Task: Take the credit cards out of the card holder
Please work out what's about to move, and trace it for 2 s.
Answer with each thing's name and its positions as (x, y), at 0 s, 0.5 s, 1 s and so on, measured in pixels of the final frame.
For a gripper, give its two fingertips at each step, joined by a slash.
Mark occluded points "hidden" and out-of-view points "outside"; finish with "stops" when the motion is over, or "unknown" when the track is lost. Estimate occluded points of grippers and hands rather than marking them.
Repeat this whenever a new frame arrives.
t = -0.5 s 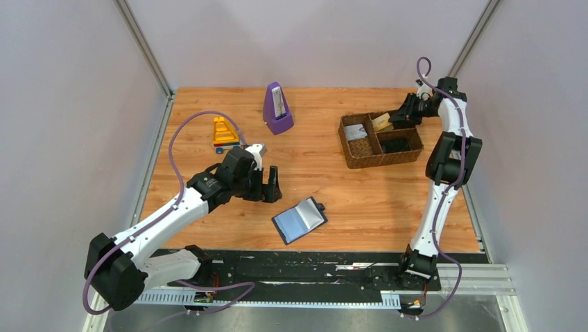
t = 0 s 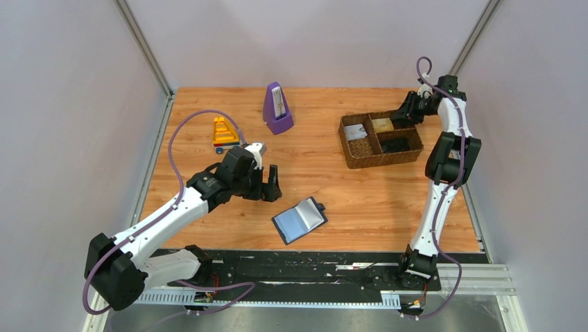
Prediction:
robot's left gripper: (258, 191)/(280, 194) (257, 188)/(280, 191) (256, 176)/(279, 180) (250, 179)/(271, 182) (242, 186)/(261, 188)
robot's right gripper: (393, 119)/(397, 121) (395, 112)/(401, 116) (361, 120)/(383, 126) (358, 172)/(381, 173) (365, 185)/(386, 186)

